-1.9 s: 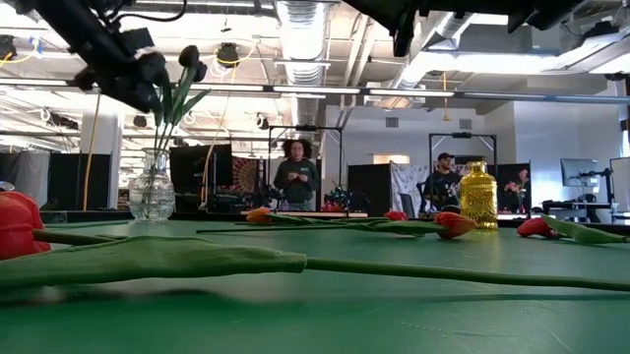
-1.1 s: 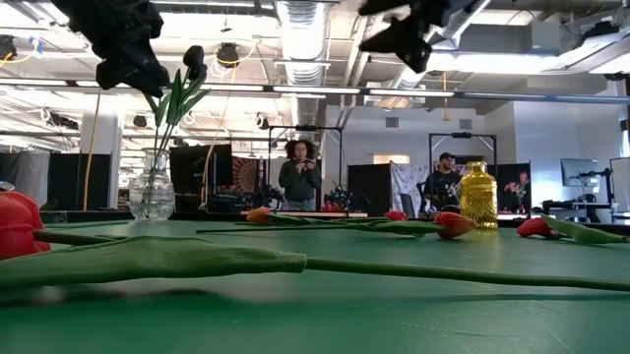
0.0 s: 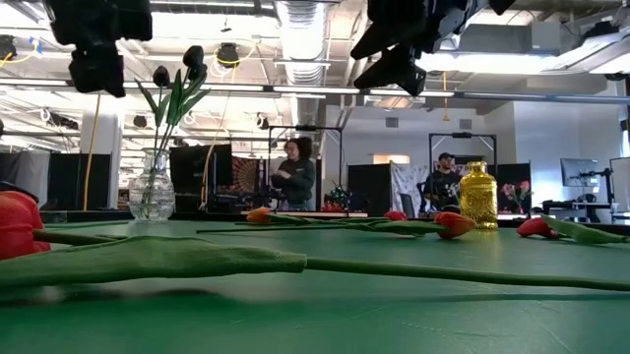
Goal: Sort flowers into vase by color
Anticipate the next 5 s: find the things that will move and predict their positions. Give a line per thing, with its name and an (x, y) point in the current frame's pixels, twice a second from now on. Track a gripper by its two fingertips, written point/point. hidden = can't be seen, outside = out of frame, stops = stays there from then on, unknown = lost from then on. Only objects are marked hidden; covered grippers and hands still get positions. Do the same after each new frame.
orange tulip: (366, 227) (366, 227) (366, 227) (366, 227) (355, 227) (347, 153) (317, 31) (278, 14) (285, 16) (291, 17) (293, 18)
robot's left gripper: (121, 94)/(119, 76) (103, 102)/(96, 83) (198, 118)/(192, 105) (298, 185)/(301, 184) (317, 250)/(320, 254) (324, 164)/(324, 164) outside outside outside outside outside
robot's right gripper: (355, 57)/(357, 87) (356, 83)/(354, 105) (356, 166)/(358, 177) (403, 156)/(399, 168) (403, 138)/(404, 154) (408, 70)/(414, 90) outside/(380, 2) outside outside outside outside

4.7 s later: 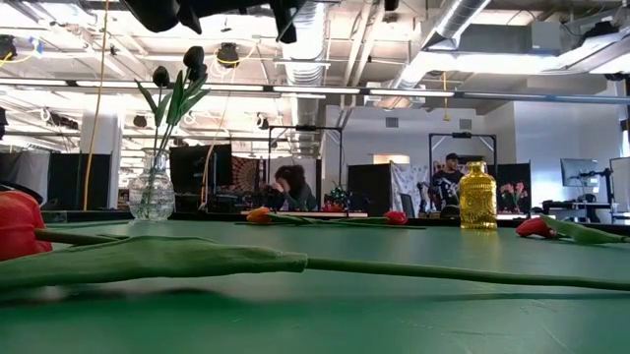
orange tulip: (293, 18) (293, 18) hidden (440, 24) (461, 62) (459, 68) (458, 76) (461, 94) (463, 113) (460, 126) (460, 126)
robot's left gripper: outside outside (341, 7)/outside (314, 91)/(322, 76) (311, 96)/(320, 80) (311, 96)/(320, 81) (311, 95)/(320, 81) (311, 96)/(320, 81) (311, 96)/(320, 81) (305, 105)/(315, 91) (302, 110)/(310, 98)
robot's right gripper: outside outside outside (440, 40)/(440, 40) (455, 68)/(455, 68) (454, 70)/(455, 70) (453, 81)/(454, 81) (456, 101)/(456, 102) (456, 107)/(464, 109) (470, 113)/(486, 120) (472, 96)/(483, 112)

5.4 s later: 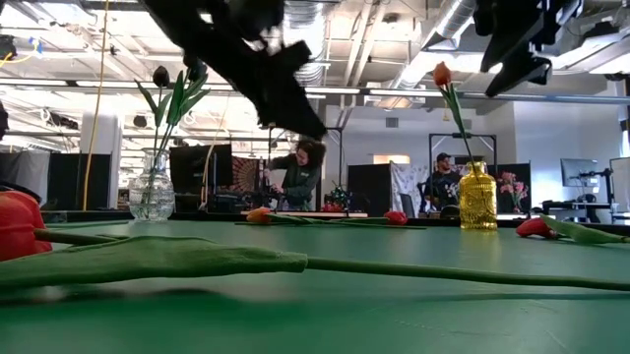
orange tulip: (317, 220) (317, 220) (317, 220) (317, 220) (315, 220) (312, 219) (299, 180) (285, 130) (274, 116) stops
robot's left gripper: (321, 138)/(326, 136) (330, 206)/(332, 210) (310, 219)/(309, 224) (323, 215)/(320, 222) (306, 225)/(303, 229) (304, 225)/(304, 226) (303, 180)/(303, 180) (275, 123)/(275, 123) (259, 115)/(259, 115) (260, 112)/(260, 112) (264, 112)/(263, 112)
robot's right gripper: (481, 73)/(488, 97) (498, 62)/(506, 91) (493, 78)/(500, 108) (494, 88)/(501, 117) (494, 88)/(500, 116) (489, 83)/(495, 113) (475, 83)/(482, 111) (444, 44)/(433, 74) (385, 91)/(381, 94) (356, 141)/(358, 141) (347, 141)/(350, 142)

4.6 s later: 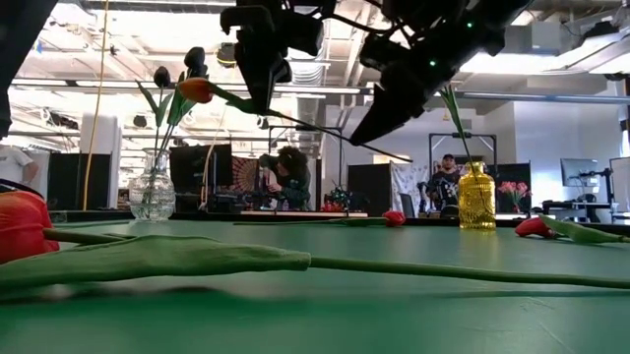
orange tulip: (272, 114) (277, 114) (282, 113) (291, 115) (314, 120) (352, 51) hidden hidden hidden hidden (373, 15)
robot's left gripper: (260, 112)/(260, 112) (265, 112)/(265, 112) (268, 112)/(268, 112) (271, 110)/(271, 110) (289, 83)/(280, 74) outside outside outside outside outside outside
robot's right gripper: (351, 143)/(354, 145) (347, 141)/(350, 142) (352, 146)/(354, 147) (354, 146)/(355, 146) (375, 153)/(375, 154) (391, 33)/(391, 34) outside outside outside outside outside

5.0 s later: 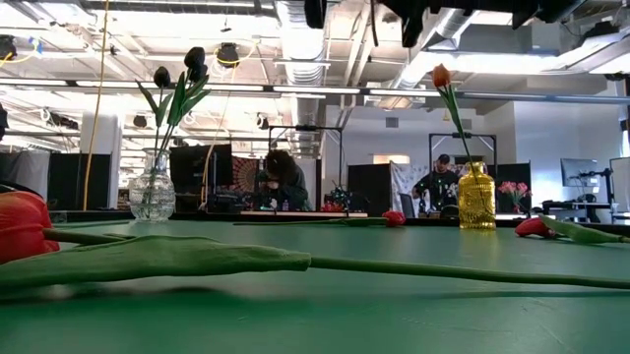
orange tulip: (373, 15) (373, 15) (393, 17) (441, 17) (472, 45) (482, 81) (473, 96) (464, 111) (466, 135) stops
robot's left gripper: outside outside outside outside outside outside outside outside (367, 8)/outside (367, 7)/outside (322, 63)/(321, 42)
robot's right gripper: outside outside outside (438, 21)/(438, 22) (468, 69)/(468, 70) (474, 101)/(474, 101) (464, 116)/(464, 117) (460, 125)/(463, 126) (467, 122)/(471, 123) (474, 116)/(478, 117) (466, 86)/(467, 89)

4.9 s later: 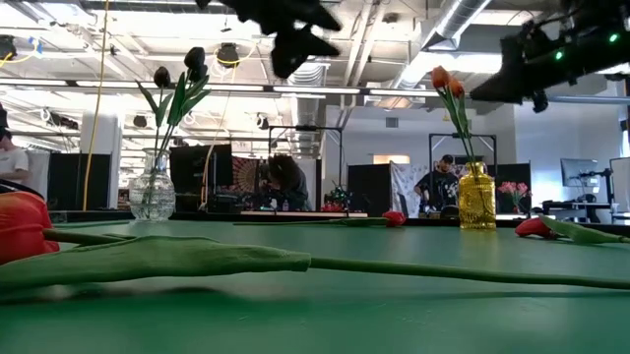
orange tulip: (246, 258) (246, 258) (246, 258) (246, 258) (254, 257) (275, 255) (335, 151) (465, 73) (491, 71) (504, 69) (512, 44)
robot's left gripper: (339, 50)/(340, 28) (306, 80)/(302, 61) (277, 85)/(266, 66) (250, 85)/(227, 67) (247, 84)/(223, 66) (258, 83)/(237, 66) (263, 80)/(243, 61) (274, 71)/(257, 54) (320, 69)/(319, 54) (336, 64)/(339, 50) (340, 61)/(345, 48)
robot's right gripper: (469, 94)/(471, 97) (471, 51)/(468, 57) (476, 44)/(469, 55) (438, 102)/(407, 135) (411, 250)/(388, 247) outside/(456, 340) (438, 164)/(438, 164) (484, 90)/(484, 91) (491, 79)/(492, 79) (507, 75)/(507, 76) (508, 29)/(508, 29)

